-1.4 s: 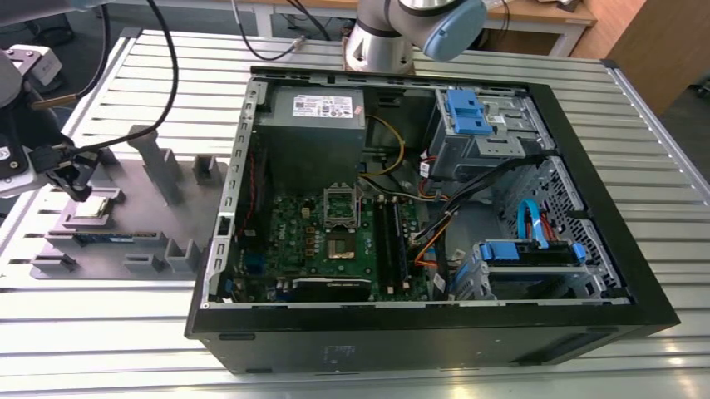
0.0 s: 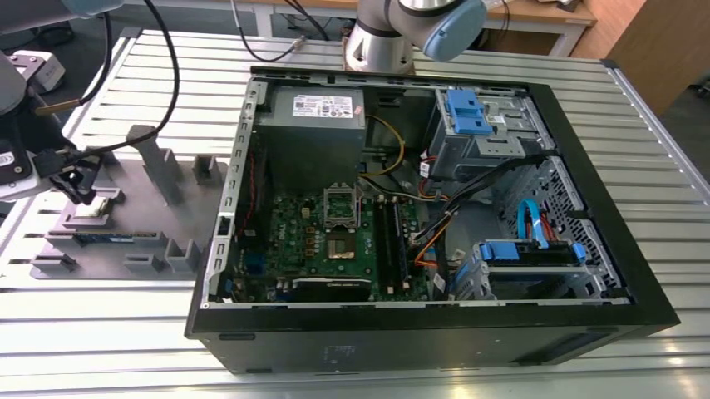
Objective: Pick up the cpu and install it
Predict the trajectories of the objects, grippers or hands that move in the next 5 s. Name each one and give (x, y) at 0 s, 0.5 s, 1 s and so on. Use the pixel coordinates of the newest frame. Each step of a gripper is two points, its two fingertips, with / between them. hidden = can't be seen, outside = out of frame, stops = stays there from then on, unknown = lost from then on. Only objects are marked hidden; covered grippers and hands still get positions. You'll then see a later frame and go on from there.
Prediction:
gripper: (102, 215)/(99, 215) (110, 216)/(90, 215) (115, 216)/(83, 214) (117, 216)/(82, 215) (119, 219)/(85, 218) (120, 220)/(86, 219) stops

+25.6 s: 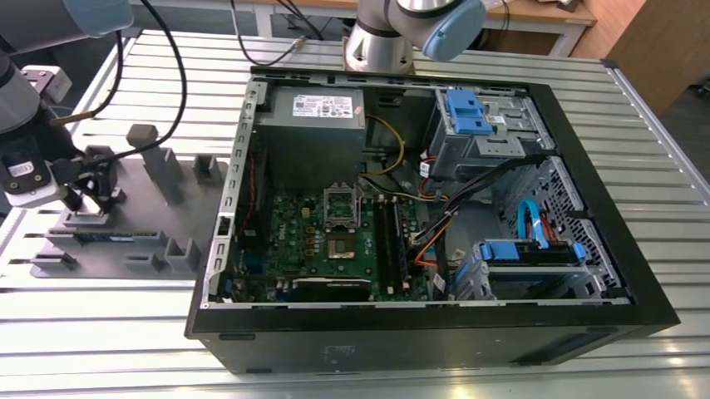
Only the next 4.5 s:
silver CPU chip: (91, 206) (86, 201) (83, 197) (79, 193) (79, 193) (78, 192) (76, 191) (74, 189) (72, 187) (67, 180)
gripper: (120, 221)/(94, 221) (116, 217)/(90, 217) (112, 213)/(86, 213) (110, 209)/(82, 209) (109, 209)/(82, 209) (109, 209)/(82, 209) (109, 209)/(82, 209) (108, 208)/(81, 208) (105, 203)/(77, 203) (100, 197)/(71, 197)

